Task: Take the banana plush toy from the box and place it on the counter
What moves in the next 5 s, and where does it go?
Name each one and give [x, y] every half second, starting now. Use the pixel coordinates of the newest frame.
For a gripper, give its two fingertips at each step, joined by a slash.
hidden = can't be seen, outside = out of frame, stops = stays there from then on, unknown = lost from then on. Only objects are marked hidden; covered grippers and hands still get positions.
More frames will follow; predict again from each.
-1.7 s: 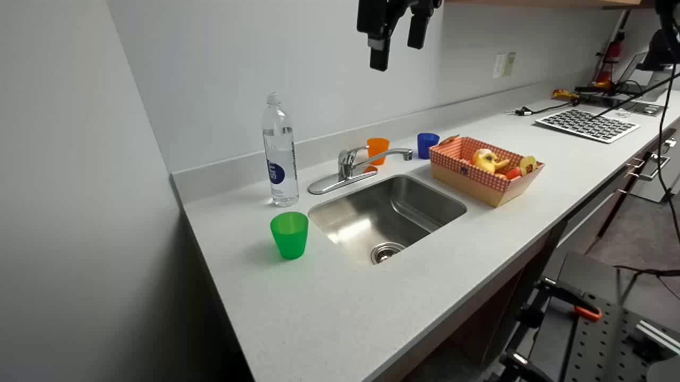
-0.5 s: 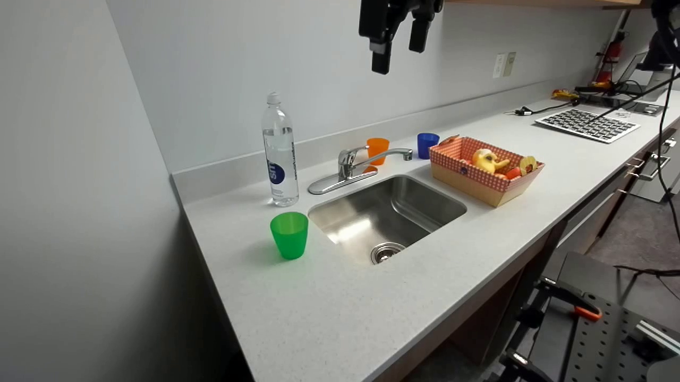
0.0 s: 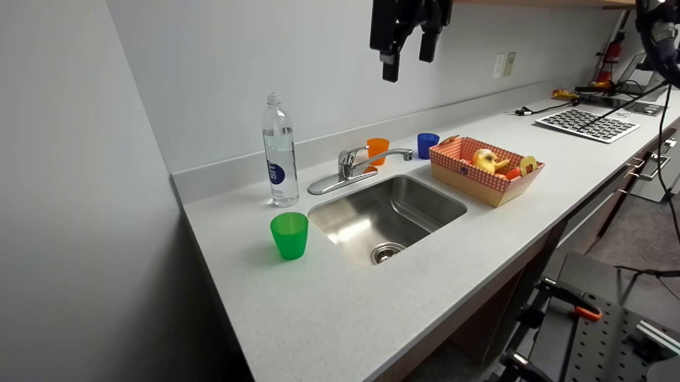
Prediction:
gripper: [425, 62]/[391, 80] [454, 81]/[420, 96] [480, 92]/[444, 104] [508, 103]/[470, 113] [524, 108]/[484, 117] [521, 107]/[482, 117] [508, 108]/[469, 116] [508, 110]/[471, 117] [515, 115]/[479, 120] [515, 127]/[480, 133] [514, 134]/[479, 140]

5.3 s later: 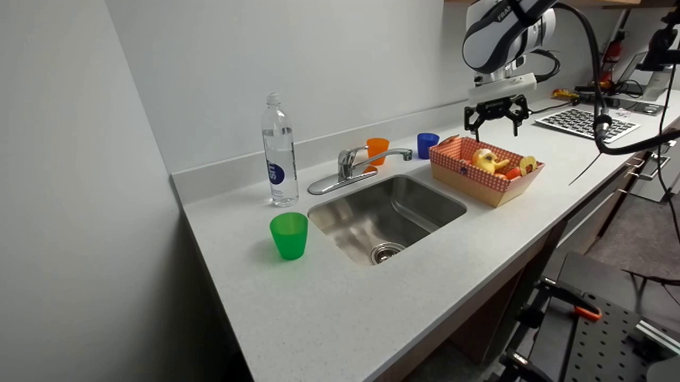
yellow banana plush toy: [488, 161] [488, 161] [488, 161] [488, 161] [488, 160] [488, 152] [478, 150] [468, 148] [468, 155] [484, 175] [495, 190]
gripper: [514, 134]/[479, 140] [514, 138]/[479, 144] [510, 153]/[477, 160] [499, 159]/[468, 166] [498, 162]/[478, 167] [490, 150]/[486, 151] [480, 144]/[477, 145] [469, 142]/[466, 143] [467, 155]/[465, 157] [486, 176]/[484, 178] [499, 190]/[496, 192]

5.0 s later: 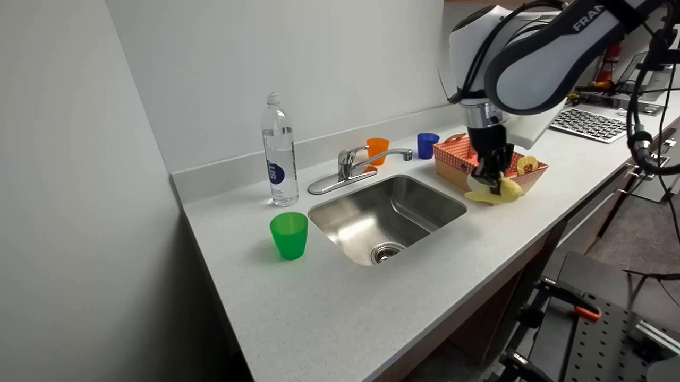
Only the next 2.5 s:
yellow banana plush toy: [495, 190] [492, 202] [484, 205] [487, 214] [489, 222] [491, 229]
gripper: [499, 190]/[496, 192] [498, 203]/[496, 206] [489, 206]/[488, 209] [486, 206]/[484, 209] [488, 202]/[483, 215] [494, 192]/[481, 220]

